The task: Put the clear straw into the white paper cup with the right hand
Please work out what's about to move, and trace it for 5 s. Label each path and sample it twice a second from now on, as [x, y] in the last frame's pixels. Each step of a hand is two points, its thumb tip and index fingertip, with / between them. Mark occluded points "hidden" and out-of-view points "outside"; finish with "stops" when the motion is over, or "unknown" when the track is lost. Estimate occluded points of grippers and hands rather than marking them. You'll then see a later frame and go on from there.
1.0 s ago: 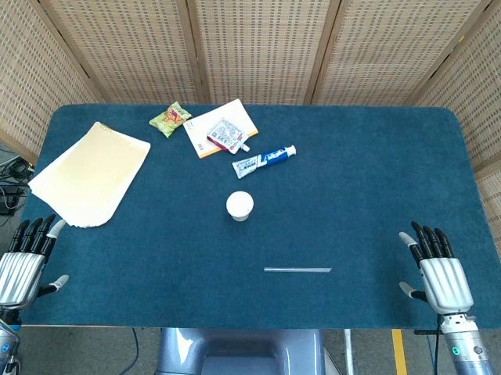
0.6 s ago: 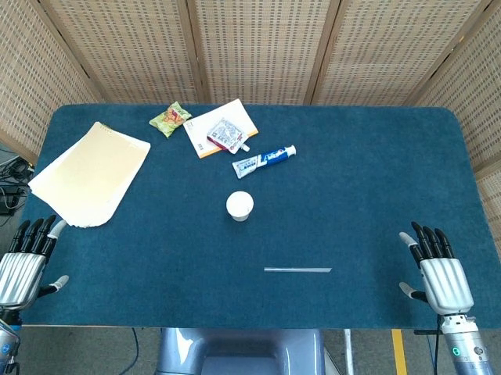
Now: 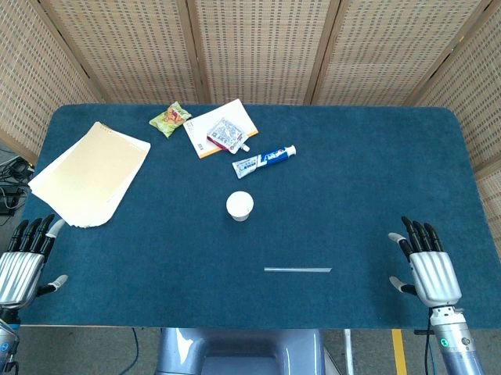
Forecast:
clear straw: [297, 270] [297, 270] [297, 270] [297, 270] [297, 270] [297, 270] [297, 270] [298, 270] [298, 270] [300, 265] [304, 228]
right robot hand: [391, 277]/[389, 234] [344, 264]/[343, 237] [319, 266]/[319, 245] [309, 273]/[309, 251] [300, 276]/[301, 256] [296, 275]/[298, 258] [297, 274]/[300, 262] [298, 272]/[301, 265] [299, 271]/[301, 267] [301, 266]/[303, 262] [305, 231]/[308, 227]

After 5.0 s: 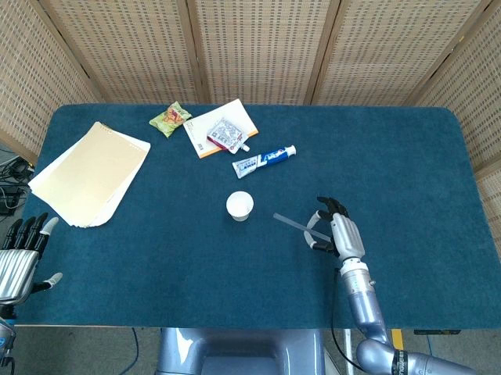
clear straw: [304, 228] [292, 188] [280, 172] [276, 169] [258, 177] [244, 177] [242, 178] [236, 194] [229, 206] stops
right robot hand: [305, 231]/[308, 227] [292, 195]/[295, 191] [278, 180]/[281, 176] [273, 176]/[276, 172] [256, 184]/[258, 180] [242, 184]/[244, 180] [240, 185]/[242, 181] [235, 190]/[239, 178] [237, 190]/[241, 174] [268, 186]/[274, 164] [336, 213]/[346, 172]

